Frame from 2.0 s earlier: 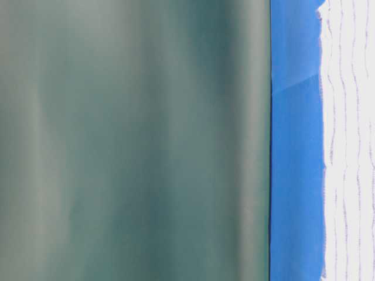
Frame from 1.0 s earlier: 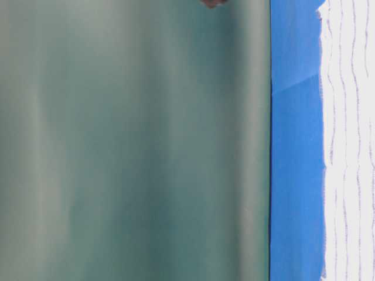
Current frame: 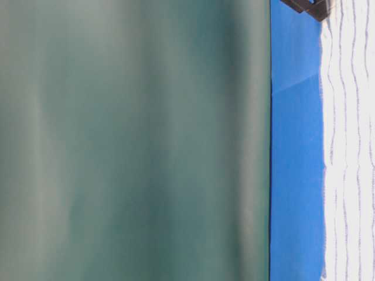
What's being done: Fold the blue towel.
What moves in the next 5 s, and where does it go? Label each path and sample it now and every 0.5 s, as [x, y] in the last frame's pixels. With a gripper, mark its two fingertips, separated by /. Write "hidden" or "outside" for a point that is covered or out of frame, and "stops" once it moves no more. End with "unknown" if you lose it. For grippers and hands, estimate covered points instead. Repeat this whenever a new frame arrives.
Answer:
blue striped white towel: [350, 140] [348, 140] [346, 140] [323, 141] [314, 140] [326, 146] [360, 165] [372, 171] [374, 147] [374, 140] [372, 94]
right gripper: [321, 19]/[327, 13] [319, 19]/[323, 16] [319, 17]/[323, 15] [265, 14]/[270, 11] [246, 7]/[250, 4] outside outside outside outside outside outside

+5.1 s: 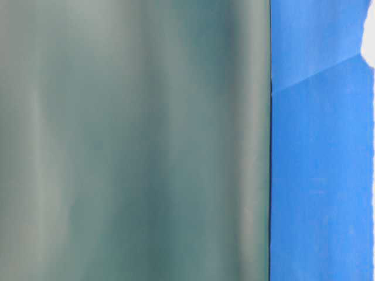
blue striped white towel: [371, 76] [350, 115] [329, 146] [307, 142] [305, 148] [307, 93] [290, 44] [306, 40] [322, 36] [308, 59] [311, 89]
left gripper: outside outside outside outside [238, 210]/[232, 206] [253, 81]/[246, 76] outside outside outside [371, 7]/[364, 5] outside
right gripper: outside outside outside [224, 2]/[228, 1] [218, 49]/[223, 46] [211, 89]/[216, 87] [206, 102]/[210, 100] [210, 106]/[214, 104] [214, 110]/[217, 108] [227, 125]/[231, 122] [232, 138]/[237, 135]

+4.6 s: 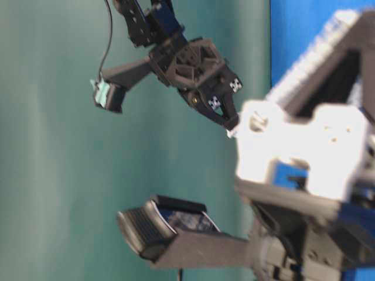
blue striped white towel: [302, 70] [314, 95] [327, 120] [339, 144] [339, 144] [339, 144] [339, 144] [338, 145] [335, 146] [326, 145] [312, 143]
left gripper: [374, 12]/[368, 9] outside outside outside [266, 221]/[260, 217] [256, 187]/[252, 186] [291, 172]/[288, 170] [308, 172]/[304, 170] [306, 176]/[302, 174] [286, 172]/[282, 170] [255, 164]/[251, 161]
right gripper: [231, 129]/[236, 125] [233, 141]/[238, 137] [234, 152]/[239, 149] [235, 162]/[240, 160] [223, 117]/[227, 114] [248, 111]/[253, 108] [288, 122]/[292, 118] [304, 125]/[308, 122] [301, 126]/[305, 123] [283, 121]/[287, 118] [255, 114]/[260, 111]

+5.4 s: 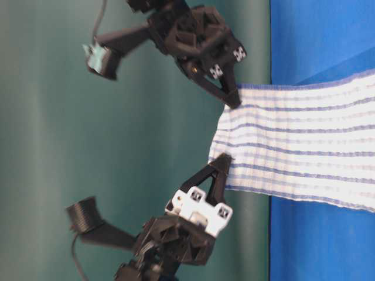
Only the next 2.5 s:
blue striped white towel: [301, 142] [307, 140] [342, 137] [355, 137] [355, 138] [355, 140]
left gripper: [230, 157]/[226, 155] [264, 165]/[258, 161] [343, 172]/[339, 169] outside outside outside
right gripper: [234, 108]/[238, 105] [264, 95]/[270, 90] [335, 88]/[342, 84] outside outside outside

